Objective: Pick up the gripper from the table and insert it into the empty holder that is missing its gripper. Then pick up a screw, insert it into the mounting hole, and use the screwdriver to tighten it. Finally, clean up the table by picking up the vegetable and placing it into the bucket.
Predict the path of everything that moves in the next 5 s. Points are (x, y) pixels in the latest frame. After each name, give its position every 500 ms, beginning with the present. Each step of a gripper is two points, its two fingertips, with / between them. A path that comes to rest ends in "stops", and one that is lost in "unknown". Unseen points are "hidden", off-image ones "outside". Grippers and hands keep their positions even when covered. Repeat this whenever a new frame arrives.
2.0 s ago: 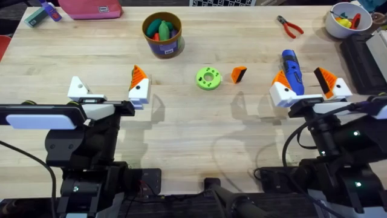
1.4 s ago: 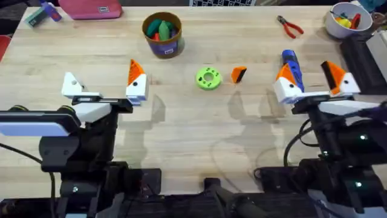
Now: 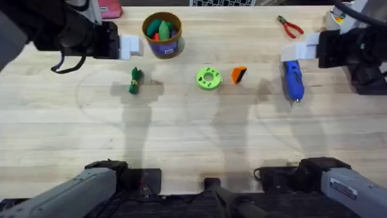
left gripper: (91, 56)/(141, 53) (96, 63)/(141, 63) (106, 73)/(145, 75) (116, 78)/(147, 82) (123, 78)/(139, 83) (120, 71)/(131, 76) (95, 46)/(117, 46) (70, 37)/(128, 36) (62, 16)/(127, 15) (75, 19)/(139, 17) (89, 29)/(154, 38)

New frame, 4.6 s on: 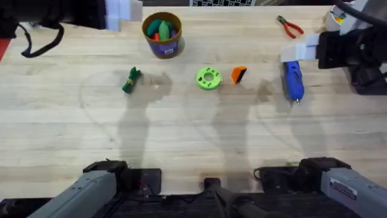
left gripper: (77, 19)/(141, 17) (91, 31)/(158, 44) (105, 42)/(175, 70) (119, 54)/(189, 96) (139, 68)/(196, 115) (150, 77)/(196, 118) (153, 82)/(196, 119) (157, 85)/(198, 124) (159, 87)/(198, 127) stops

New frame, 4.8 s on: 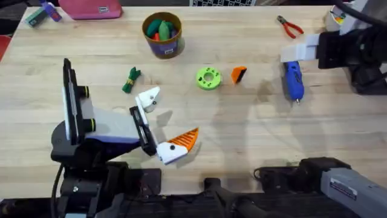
orange gripper finger with black pad: (239, 74) (239, 74) (239, 74) (239, 74) (239, 74) (239, 74) (239, 74) (235, 55) (220, 50) (199, 64) (190, 80)
right gripper: (282, 58)/(329, 57) (268, 61)/(311, 57) (254, 64)/(292, 57) (242, 67)/(275, 59) (236, 71)/(265, 65) (230, 75)/(254, 71) (235, 75)/(247, 73) (234, 54)/(241, 55) (220, 49)/(226, 54) (200, 63)/(205, 72) (193, 77)/(198, 86)

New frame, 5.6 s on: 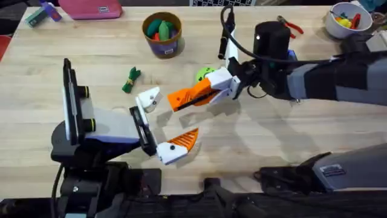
orange gripper finger with black pad: (183, 99) (174, 104) (171, 102) (170, 101) (168, 100) (164, 99) (161, 99) stops
right gripper: (189, 94)/(194, 103) (180, 98)/(184, 107) (176, 97)/(181, 106) (175, 96)/(180, 105) (172, 95)/(177, 104) (167, 94)/(172, 103) (163, 94)/(168, 102) (162, 93)/(167, 102) stops

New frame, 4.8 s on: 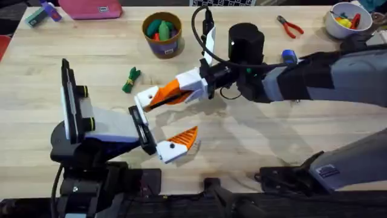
left gripper: (158, 85)/(198, 126) (167, 89)/(198, 126) (176, 93)/(198, 127) (182, 96)/(198, 127) stops
right gripper: (161, 93)/(167, 102) (159, 90)/(168, 103) (156, 88)/(168, 103) (164, 82)/(178, 99) (198, 70)/(219, 79) (222, 68)/(244, 70) (221, 78)/(239, 71) (208, 82)/(224, 73) (196, 84)/(210, 74) (195, 85)/(207, 76) (195, 85)/(205, 77)

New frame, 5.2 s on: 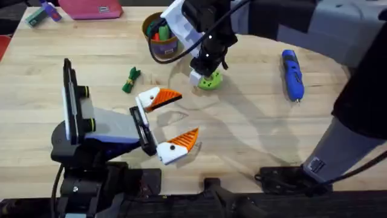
right gripper: (196, 84)/(204, 77) (198, 81)/(203, 78) (198, 81)/(203, 78) (198, 69)/(202, 67) (198, 54)/(202, 52) (198, 39)/(202, 38) (164, 68)/(172, 68) (154, 91)/(161, 91) (151, 97)/(157, 96) (149, 100)/(155, 99) (149, 100)/(155, 99)

